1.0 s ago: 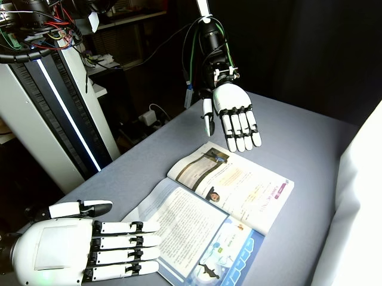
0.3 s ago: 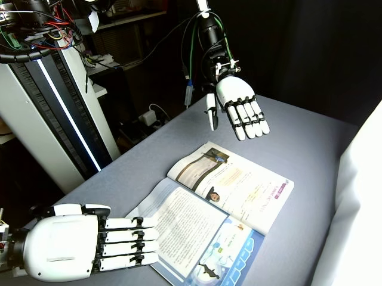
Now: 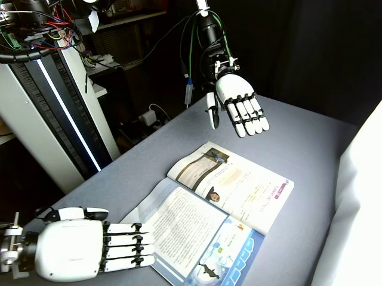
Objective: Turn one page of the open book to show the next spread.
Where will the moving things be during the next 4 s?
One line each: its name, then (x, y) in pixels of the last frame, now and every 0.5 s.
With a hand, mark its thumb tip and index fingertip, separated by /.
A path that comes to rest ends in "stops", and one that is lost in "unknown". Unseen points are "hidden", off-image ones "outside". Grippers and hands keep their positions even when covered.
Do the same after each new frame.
printed book page with blue border: (193, 235) (193, 235) (201, 231) (215, 204) (229, 181) (233, 182) (230, 188) stops
left white robot hand: (107, 213)/(153, 228) (110, 214)/(152, 227) (118, 209)/(161, 221) (147, 188)/(186, 195) (173, 158)/(214, 157) (189, 113)/(223, 103) (169, 101)/(215, 80) (145, 136)/(198, 127) (122, 173)/(174, 182)
right white robot hand: (215, 128)/(242, 136) (217, 126)/(246, 133) (217, 124)/(247, 129) (218, 121)/(248, 126) (219, 122)/(246, 128) (215, 122)/(243, 133) (215, 123)/(244, 133) (223, 117)/(253, 122) (220, 114)/(250, 115)

